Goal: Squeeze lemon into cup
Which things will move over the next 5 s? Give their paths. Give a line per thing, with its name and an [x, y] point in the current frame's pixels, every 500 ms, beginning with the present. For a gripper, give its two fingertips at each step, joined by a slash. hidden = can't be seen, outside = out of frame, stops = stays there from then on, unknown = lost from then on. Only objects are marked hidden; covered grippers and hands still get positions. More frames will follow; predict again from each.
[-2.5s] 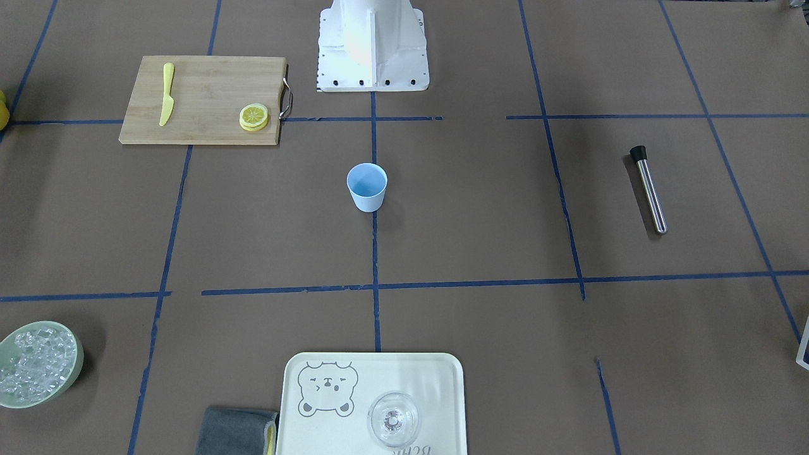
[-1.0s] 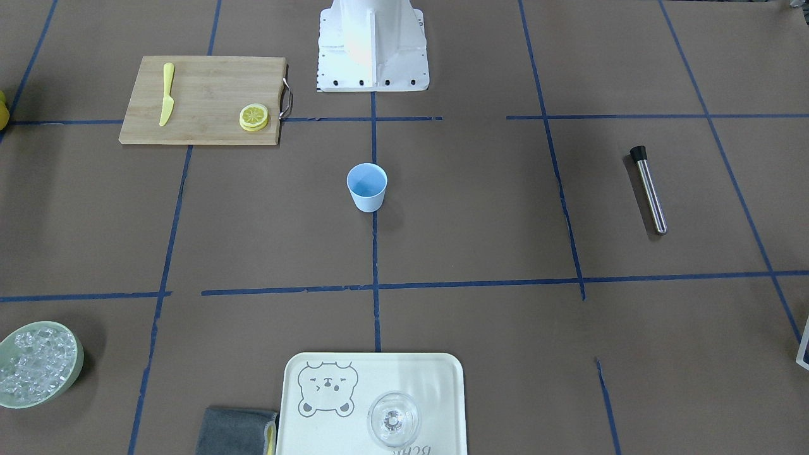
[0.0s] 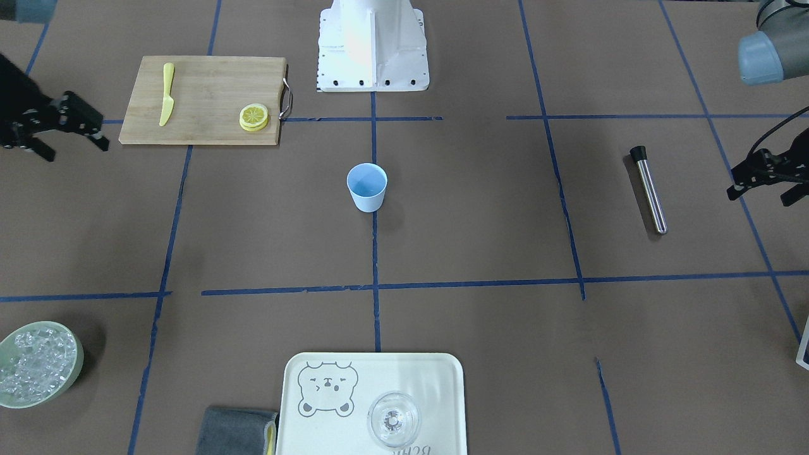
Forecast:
robot's left gripper: [782, 202]/[732, 196] [767, 217]/[719, 211] [759, 221]/[711, 214] [757, 221]/[708, 214] stops
robot's right gripper: [104, 148]/[53, 158] [235, 122]/[189, 129] [270, 116]/[228, 120] [273, 119]/[233, 121] [272, 118]/[232, 120] [270, 122]/[230, 123] [270, 121]/[230, 122] [269, 122]/[237, 123] [265, 123]/[239, 124] [265, 116]/[240, 117] [258, 119]/[243, 119]

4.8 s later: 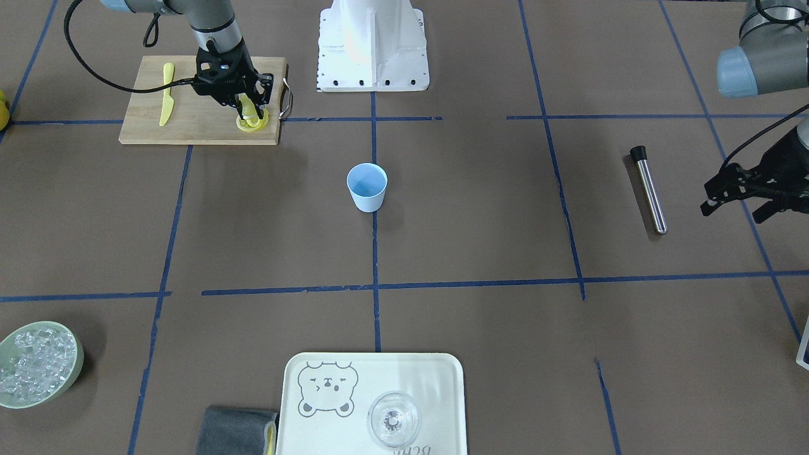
yellow lemon slice: [249, 110] [254, 113] [259, 117] [286, 132] [319, 150] [351, 169] [361, 172] [363, 172] [366, 188] stops
robot's left gripper: [753, 220]/[705, 212] [753, 220]/[704, 212] [753, 221]/[703, 213] [753, 221]/[704, 213] [753, 221]/[704, 213] [753, 221]/[704, 213] [753, 221]/[704, 213] [753, 221]/[704, 213] [754, 221]/[704, 214] [735, 222]/[687, 219] [715, 215]/[671, 214]
robot's right gripper: [260, 118]/[244, 118] [255, 121]/[238, 122] [268, 124]/[249, 125] [316, 139]/[295, 140] [358, 167]/[337, 166] [369, 179]/[349, 178] [372, 179]/[349, 178] [380, 178]/[349, 177] [386, 177]/[341, 176] [367, 190]/[318, 189] [312, 202]/[261, 204]

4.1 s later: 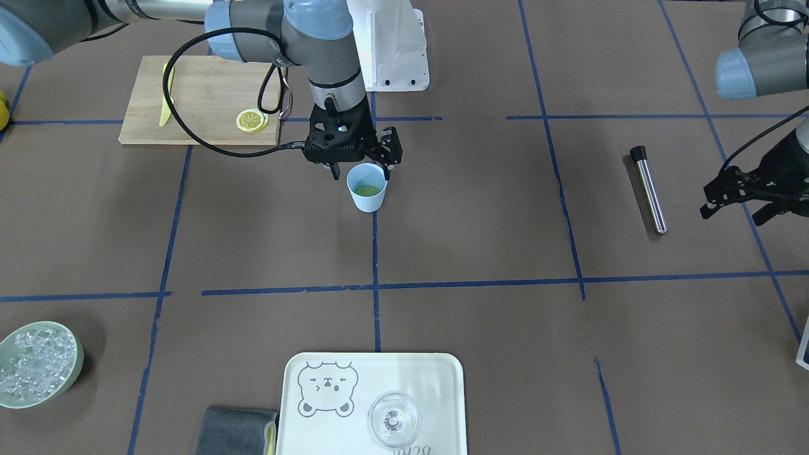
steel muddler with black tip: [648, 190] [648, 190] [648, 190] [648, 190] [648, 190] [648, 190] [648, 190] [649, 192] [649, 195] [621, 193] [567, 181]
robot's left gripper: [753, 222]/[704, 215] [727, 221]/[680, 219] [703, 214]/[661, 213] [683, 214]/[643, 215] [681, 216]/[643, 217] [670, 219]/[646, 220] [661, 220]/[650, 221] [657, 210]/[645, 209] [668, 221]/[653, 219] [647, 218]/[629, 214] [574, 202]/[556, 195]
robot's right gripper: [385, 178]/[339, 178] [354, 194]/[305, 195] [299, 205]/[246, 208] [248, 214]/[193, 219] [231, 217]/[175, 222] [225, 218]/[168, 223] [219, 219]/[162, 224] [206, 218]/[148, 224] [179, 216]/[121, 222] [171, 208]/[113, 214] [159, 208]/[101, 213]

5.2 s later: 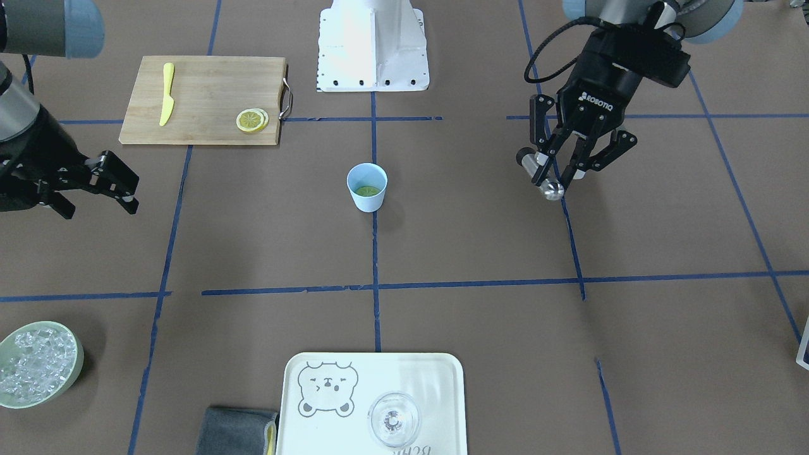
steel muddler with black tip: [541, 174] [482, 149] [426, 126] [408, 132] [390, 138] [382, 141] [379, 142] [373, 146] [369, 150] [365, 155] [365, 161]
robot's left gripper: [556, 194]/[538, 185] [499, 166]/[478, 156] [444, 125]/[423, 112] [412, 118]/[393, 108] [392, 128]/[374, 120] [392, 135]/[375, 128] [402, 127]/[384, 122] [385, 134]/[367, 130] [376, 143]/[359, 138] [372, 147]/[355, 142] [373, 156]/[356, 151]
robot's right gripper: [134, 210]/[75, 214] [17, 208]/outside outside outside stops

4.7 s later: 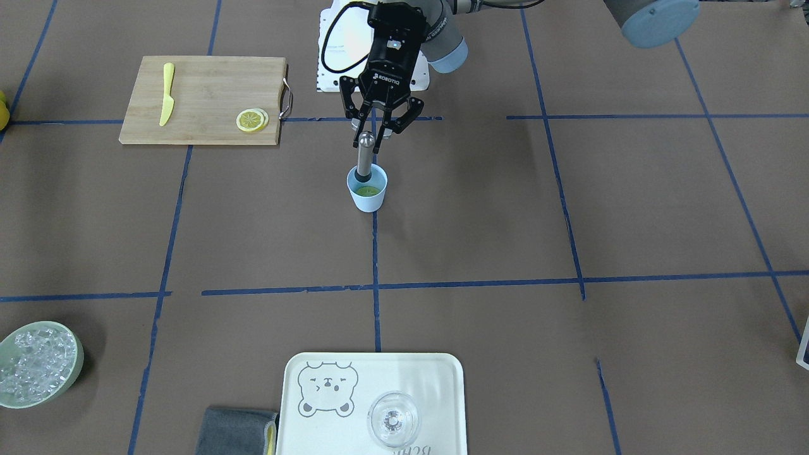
steel muddler with black tip: [364, 157] [366, 164] [367, 171] [369, 178] [366, 165] [363, 151] [377, 145] [408, 148] [430, 147] [444, 144] [462, 150]
robot's left gripper: [372, 150]/[355, 145] [373, 158]/[356, 153] [373, 166]/[356, 162] [374, 172]/[358, 168] [374, 173]/[359, 169] [370, 152]/[352, 146] [372, 111]/[354, 103] [409, 132]/[391, 124] [431, 134]/[414, 126] [443, 130]/[424, 124] [456, 161]/[439, 153]

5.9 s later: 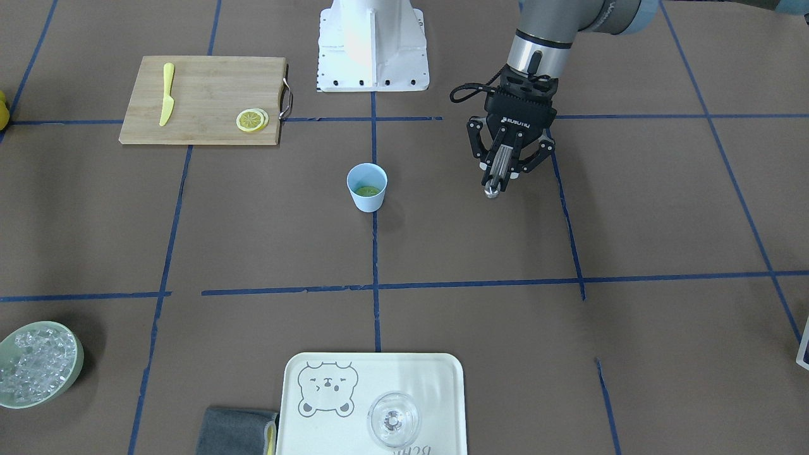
steel muddler with black tip: [499, 171] [542, 188] [570, 200] hidden hidden hidden [620, 199] stops
robot's left gripper: [500, 189]/[485, 184] [541, 206]/[525, 204] [588, 215]/[572, 214] [607, 216]/[592, 217] [631, 217]/[617, 218] [633, 228]/[619, 230] [633, 231]/[619, 233] [649, 234]/[617, 238] [675, 236]/[627, 243] [738, 240]/[684, 240] outside/[805, 212]

